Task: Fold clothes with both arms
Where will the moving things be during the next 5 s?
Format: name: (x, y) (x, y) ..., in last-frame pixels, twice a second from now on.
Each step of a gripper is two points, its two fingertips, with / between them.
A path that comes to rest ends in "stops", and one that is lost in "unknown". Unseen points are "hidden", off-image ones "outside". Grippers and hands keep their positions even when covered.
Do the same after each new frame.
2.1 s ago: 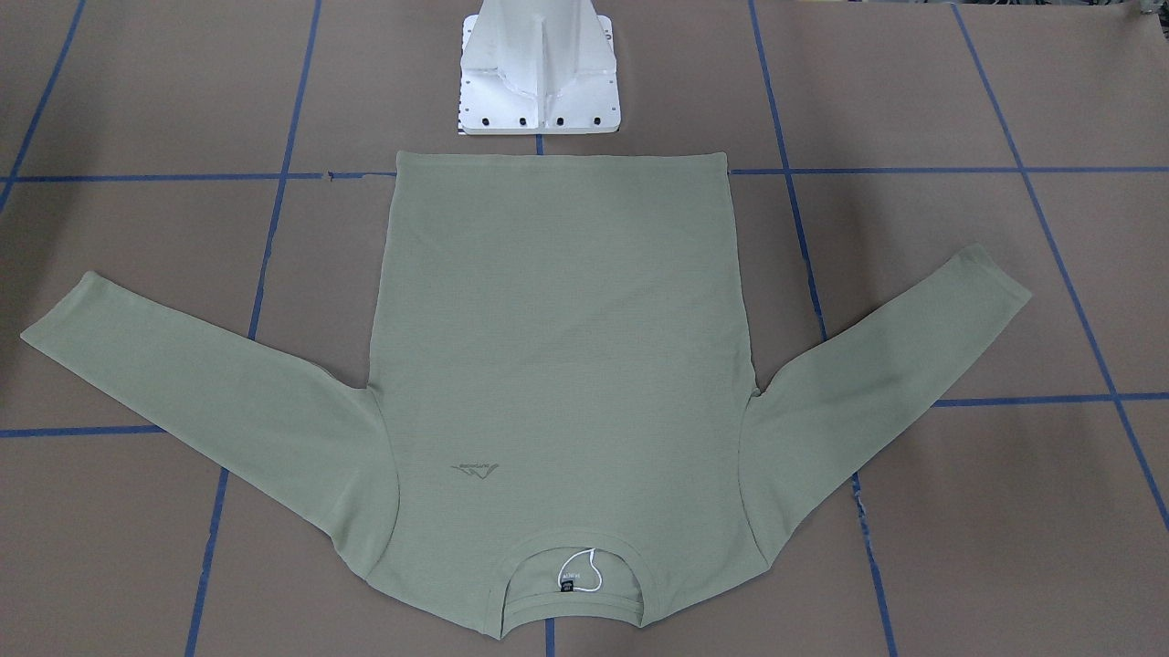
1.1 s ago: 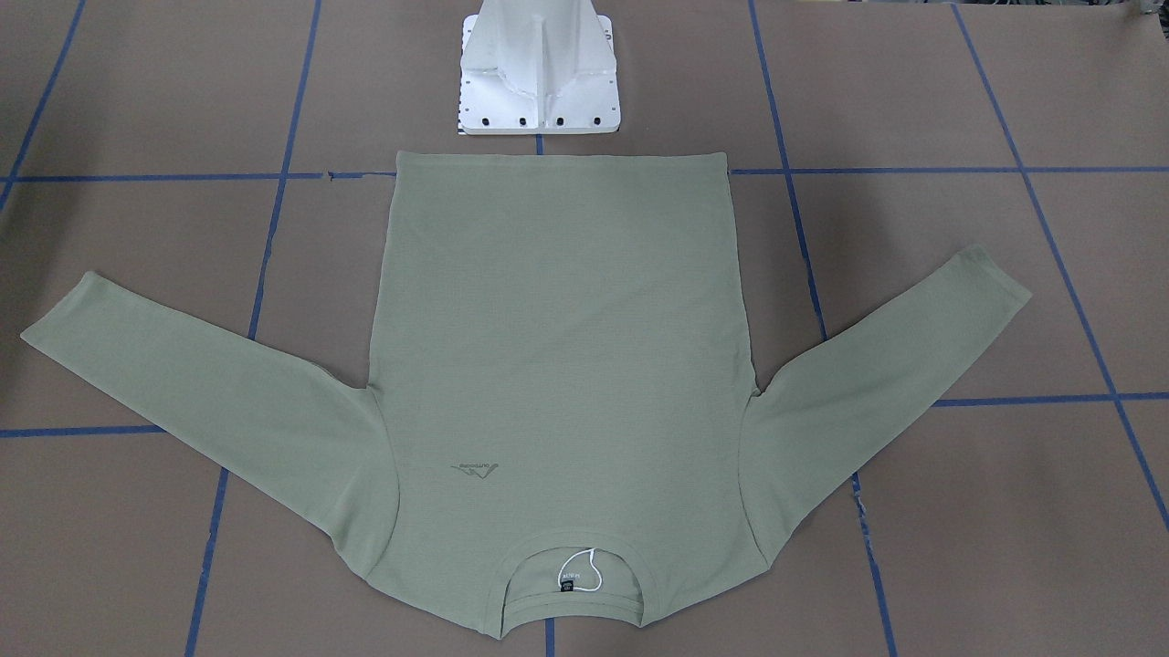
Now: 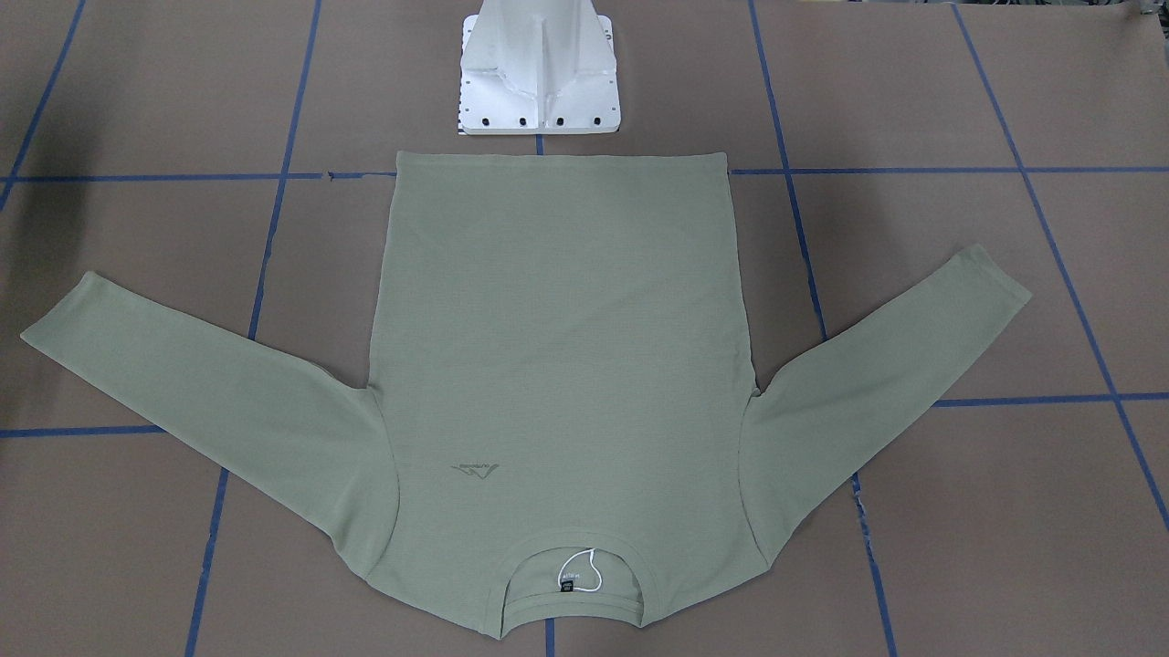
robot's left gripper: outside outside outside outside/(1166, 236) outside/(1163, 220) stops
robot's right gripper: outside (86, 296)/(18, 312) (94, 296)/(28, 310) (96, 289)/(32, 304) (89, 291)/(25, 304) (90, 298)/(26, 310) (88, 299)/(26, 311) (77, 306)/(48, 311) (61, 308)/(59, 308) (80, 311)/(78, 312) (165, 353)/(163, 354)

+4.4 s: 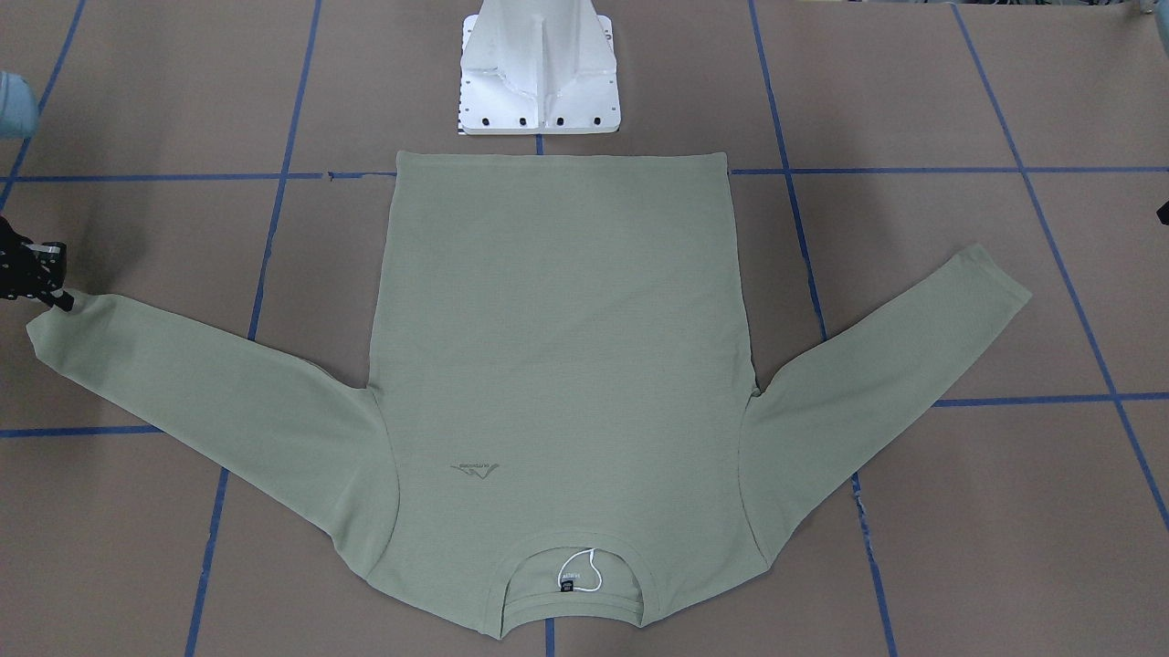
green long-sleeved shirt: (553, 391) (566, 392) (579, 393) (591, 394) (599, 392) stops
robot's left gripper: outside/(1163, 223) outside/(1163, 223) outside/(1163, 223) outside/(1163, 223) outside/(1163, 225) outside/(1163, 225) outside/(1162, 225) outside/(1163, 226) outside/(1163, 230) outside/(1164, 237) outside/(1161, 274)
robot's right gripper: (71, 308)/(69, 309) (141, 344)/(139, 345) (297, 370)/(295, 371) (487, 384)/(484, 385) (636, 360)/(634, 361) (695, 343)/(693, 343) (729, 326)/(727, 327) (729, 318)/(728, 319) (739, 325)/(727, 332) (776, 306)/(717, 336) (737, 337)/(672, 356)

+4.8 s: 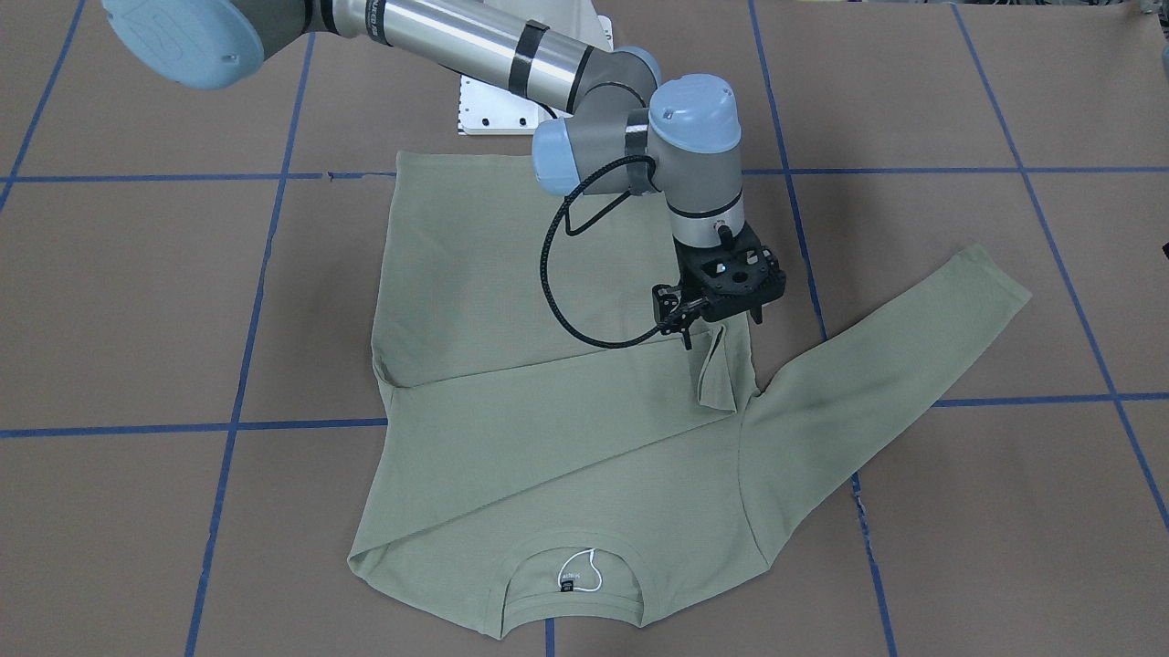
robot's left gripper: outside/(1167, 257) outside/(1128, 301) (1123, 299)/(1066, 302) (1062, 273)/(1015, 284) (1029, 262)/(984, 275) (1032, 263)/(987, 277) (1028, 268)/(983, 283) (1022, 270)/(982, 283) (1001, 279)/(995, 281) (984, 275)/(982, 276) (920, 298)/(918, 298)
robot's right gripper: (755, 321)/(691, 345) (687, 361)/(618, 373) (517, 370)/(441, 378) (330, 342)/(247, 357) (289, 334)/(205, 350) (288, 333)/(205, 349) (288, 333)/(204, 350) (288, 333)/(204, 349) (288, 332)/(204, 348) (283, 329)/(199, 345) (263, 307)/(181, 322)

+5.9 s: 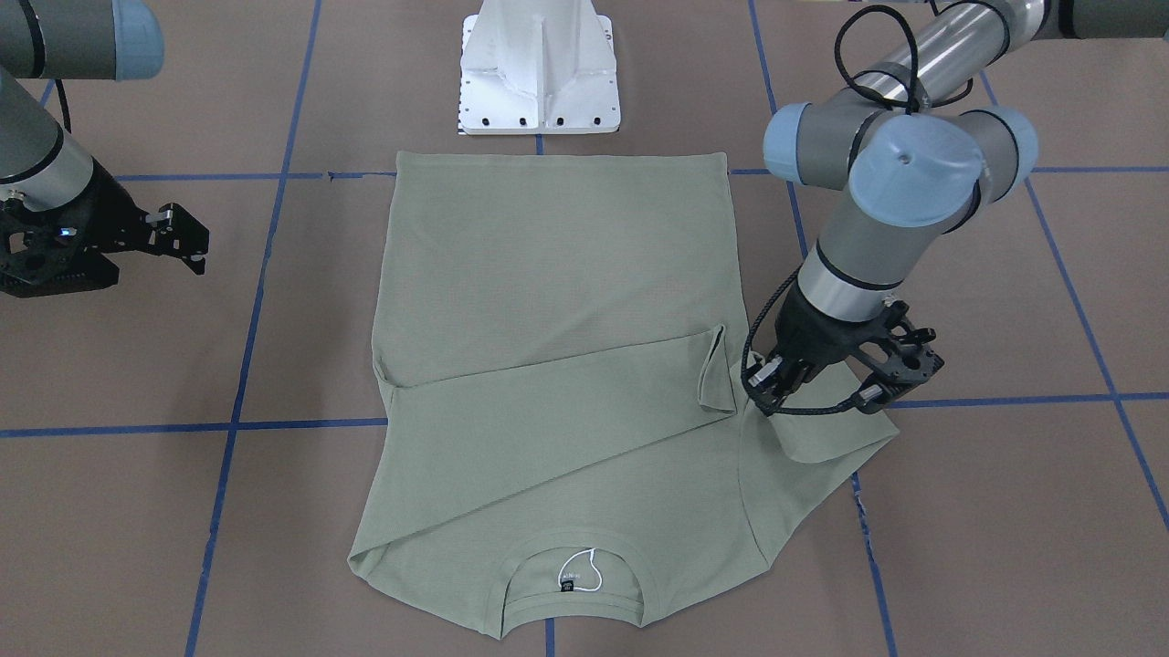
robot's left gripper: (767, 408)/(765, 409) (590, 426)/(587, 427) (422, 354)/(419, 355) (408, 350)/(405, 351) (389, 340)/(377, 343) (441, 342)/(379, 352) (565, 308)/(496, 312) (705, 266)/(638, 260) (814, 232)/(750, 221) (851, 218)/(792, 202) (852, 222)/(793, 207)
robot's right gripper: (200, 269)/(121, 278) (186, 262)/(106, 270) (175, 263)/(95, 269) (168, 265)/(88, 270) (169, 266)/(89, 271) (174, 265)/(94, 271) (211, 254)/(133, 261) (326, 235)/(258, 239) (409, 199)/(348, 199) (436, 174)/(380, 172) (441, 163)/(386, 161)

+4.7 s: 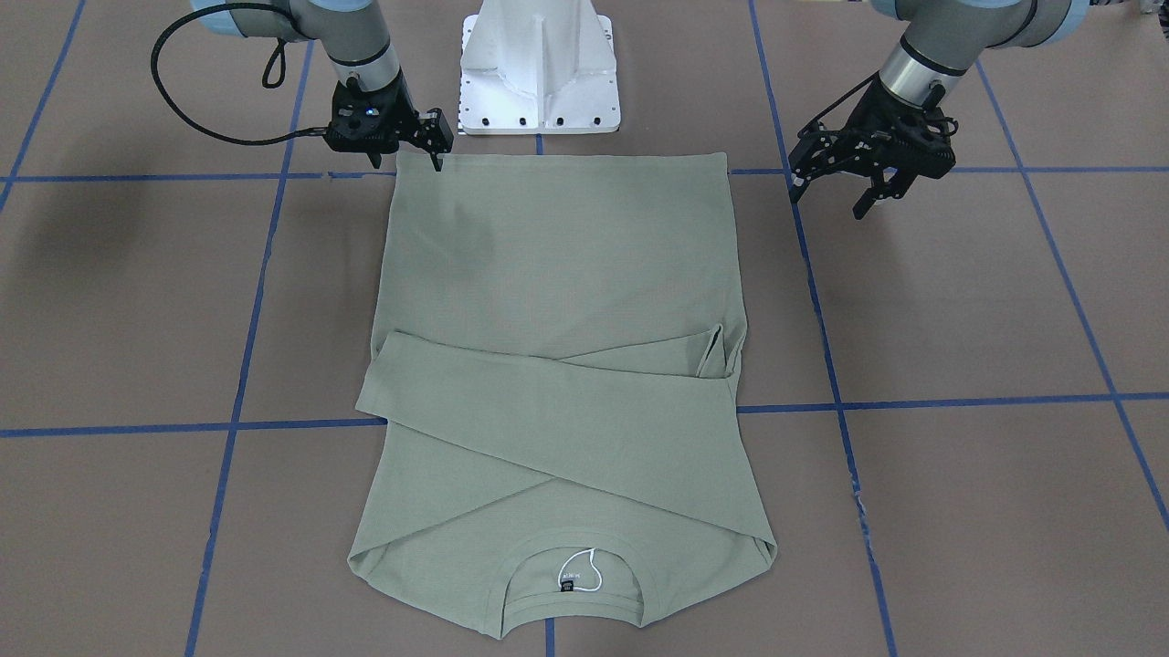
robot's left gripper: (852, 217)/(793, 202) (851, 224)/(792, 210) (845, 227)/(786, 212) (844, 227)/(786, 212) (844, 227)/(785, 212) (844, 227)/(785, 212) (845, 228)/(786, 214) (806, 204)/(754, 202) (749, 170)/(703, 174) (737, 168)/(695, 174) (737, 170)/(702, 176)
robot's right gripper: (438, 170)/(382, 167) (442, 163)/(387, 160) (437, 166)/(382, 162) (434, 168)/(382, 164) (422, 172)/(387, 168) (408, 172)/(395, 170) (409, 166)/(408, 166) (415, 156)/(413, 156) stops

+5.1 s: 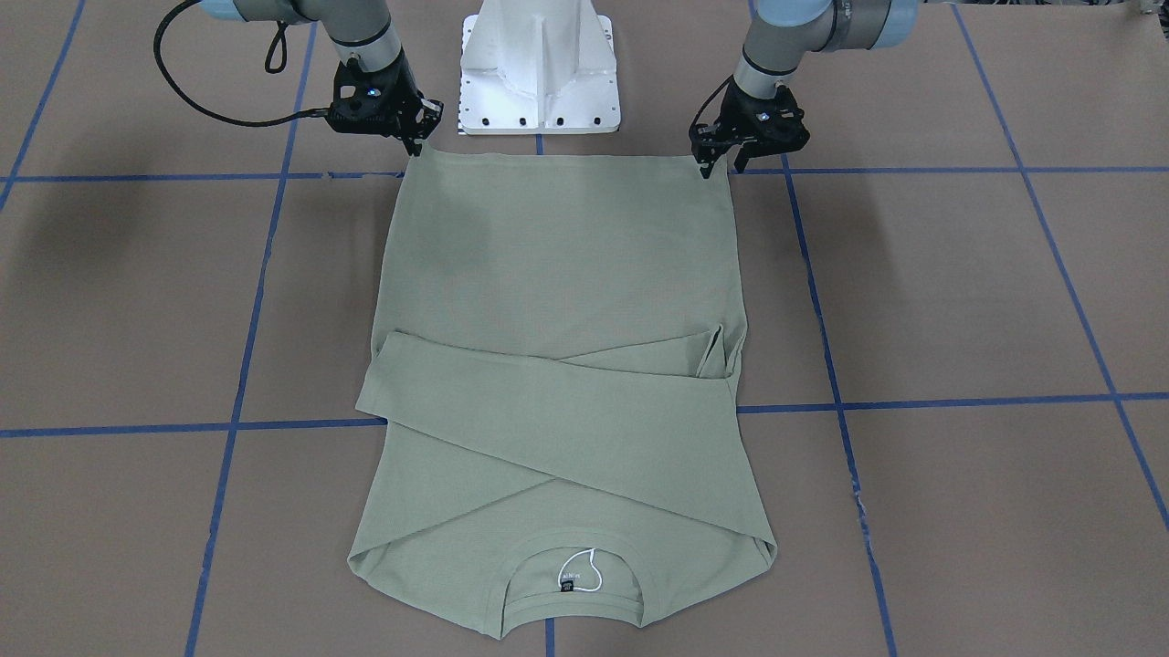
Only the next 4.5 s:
green long-sleeved shirt: (563, 394) (563, 394) (561, 391) (550, 352) (539, 313) (537, 322) (536, 335) (539, 364) (541, 380) (542, 388)
robot's left gripper: (735, 171)/(703, 176) (720, 173)/(719, 173) (713, 157)/(712, 157) (694, 118)/(693, 118) (692, 70)/(691, 70) (687, 68)/(686, 68) (713, 129)/(713, 129) (739, 162)/(738, 162) (738, 228)/(737, 228) (737, 300)/(736, 300)
robot's right gripper: (417, 154)/(416, 154) (417, 153)/(416, 153) (413, 144)/(412, 144) (389, 114)/(388, 114) (353, 56)/(352, 56) (344, 68)/(343, 68) (342, 133)/(341, 133) (336, 228)/(335, 228) (326, 309)/(324, 309) (332, 398)/(330, 397)

